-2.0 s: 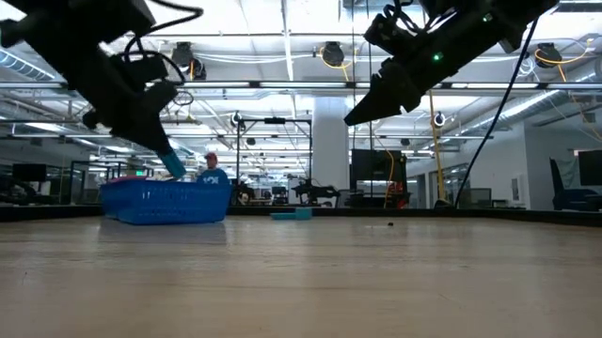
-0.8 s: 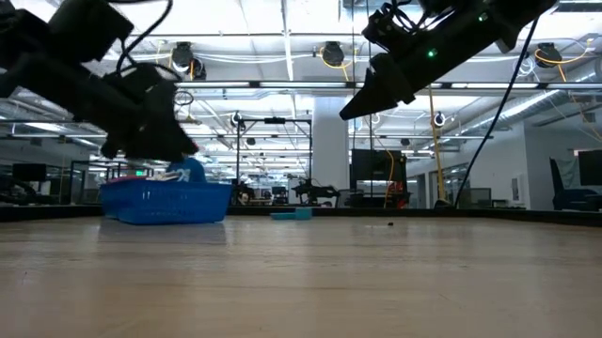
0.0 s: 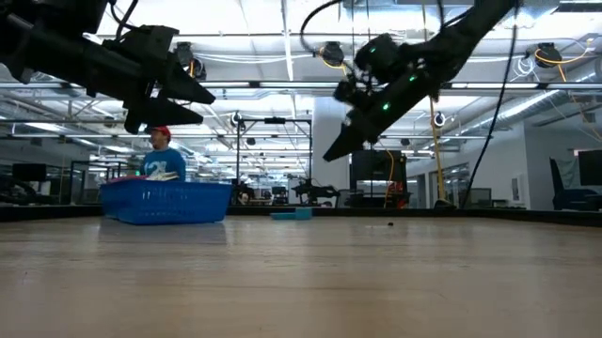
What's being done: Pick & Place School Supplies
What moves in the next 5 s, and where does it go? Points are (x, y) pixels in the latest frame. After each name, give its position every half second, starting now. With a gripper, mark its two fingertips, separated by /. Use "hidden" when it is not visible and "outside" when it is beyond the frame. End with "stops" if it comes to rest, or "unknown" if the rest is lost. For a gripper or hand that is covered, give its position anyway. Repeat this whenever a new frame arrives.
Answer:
teal eraser: (303, 213) (303, 213) (302, 213) (298, 215) (310, 210) (300, 128) (298, 99) (296, 87) (296, 87) (248, 86) (206, 103)
robot's left gripper: (204, 118)/(215, 100) (204, 118)/(215, 100) (205, 119)/(215, 101) (204, 123)/(215, 105) (204, 123)/(215, 104) (210, 116)/(217, 94) (273, 95)/(275, 81) (292, 88)/(298, 74) (295, 84)/(297, 77) (273, 69)/(274, 67) (189, 100)/(191, 99)
robot's right gripper: (325, 156)/(328, 156) (299, 194)/(300, 189) (306, 202)/(305, 199) (309, 222)/(308, 218) (316, 218)/(316, 217) (309, 138)/(308, 139) (305, 109)/(304, 110) (301, 95)/(300, 96) (301, 93)/(300, 95) (301, 99)/(300, 103) (303, 103)/(301, 107)

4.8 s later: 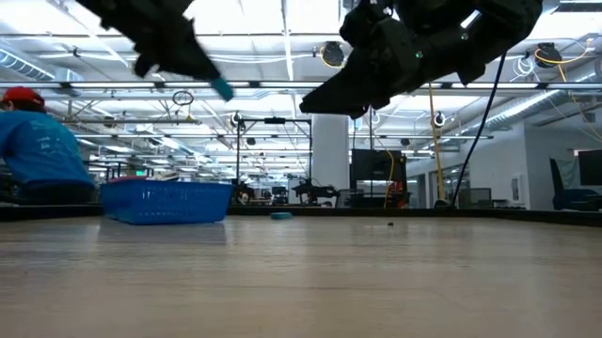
teal eraser: (218, 84) (188, 131) (165, 169) hidden hidden hidden hidden hidden hidden hidden hidden
robot's left gripper: (221, 77)/(222, 75) (166, 132)/(168, 132) (169, 169)/(171, 169) (169, 171)/(180, 171) (212, 145)/(229, 136) (236, 104)/(249, 92) (235, 102)/(248, 93) (236, 103)/(248, 93) (239, 115)/(253, 105) (271, 163)/(286, 158) (277, 199)/(293, 199)
robot's right gripper: (303, 104)/(302, 108) (302, 105)/(301, 109) (302, 106)/(301, 109) (303, 107)/(301, 110) (302, 107)/(301, 111) (316, 153)/(319, 155) (274, 183)/(283, 184) (280, 201)/(284, 202) (312, 208)/(313, 208) (329, 84)/(327, 92) (376, 18)/(371, 26)

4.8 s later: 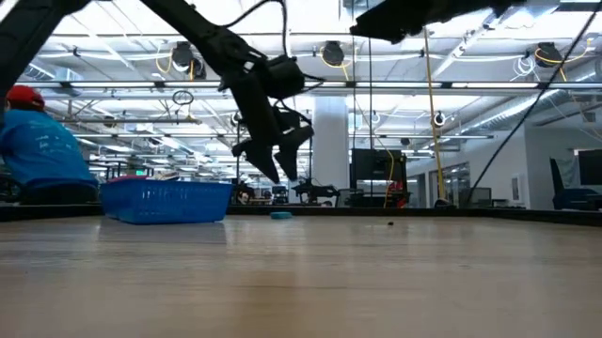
teal eraser: (281, 216) (284, 215) (287, 213) (290, 212) (290, 212) (290, 212) (289, 212) (282, 198) (252, 125) (191, 164) hidden
robot's left gripper: (278, 183)/(294, 182) (269, 212)/(285, 215) (271, 223)/(281, 224) (270, 223)/(270, 223) (282, 181)/(290, 183) (289, 204)/(293, 208) (289, 217)/(291, 221) (285, 218)/(286, 218) (255, 135)/(256, 134) (184, 182)/(185, 182) (179, 184)/(191, 179)
robot's right gripper: (352, 23)/(349, 31) (387, 29)/(382, 37) (387, 37)/(381, 45) (387, 38)/(381, 47) (389, 45)/(383, 53) (389, 45)/(383, 53) (389, 45)/(383, 53) (389, 46)/(383, 54) (389, 45)/(383, 54) (387, 38)/(381, 47) (389, 42)/(383, 53)

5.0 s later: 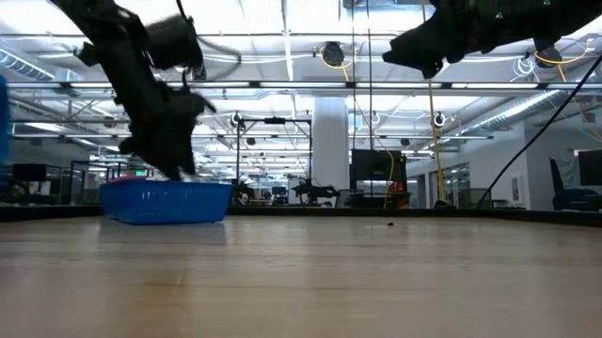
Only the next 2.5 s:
robot's left gripper: (179, 184)/(191, 179) (162, 69)/(162, 54) (136, 83)/(137, 70) (119, 81)/(115, 65) (106, 99)/(100, 82) (123, 87)/(106, 67)
robot's right gripper: (389, 42)/(383, 53) (460, 31)/(451, 49) (477, 58)/(466, 72) (475, 61)/(463, 73) (486, 49)/(471, 62) (483, 51)/(469, 64)

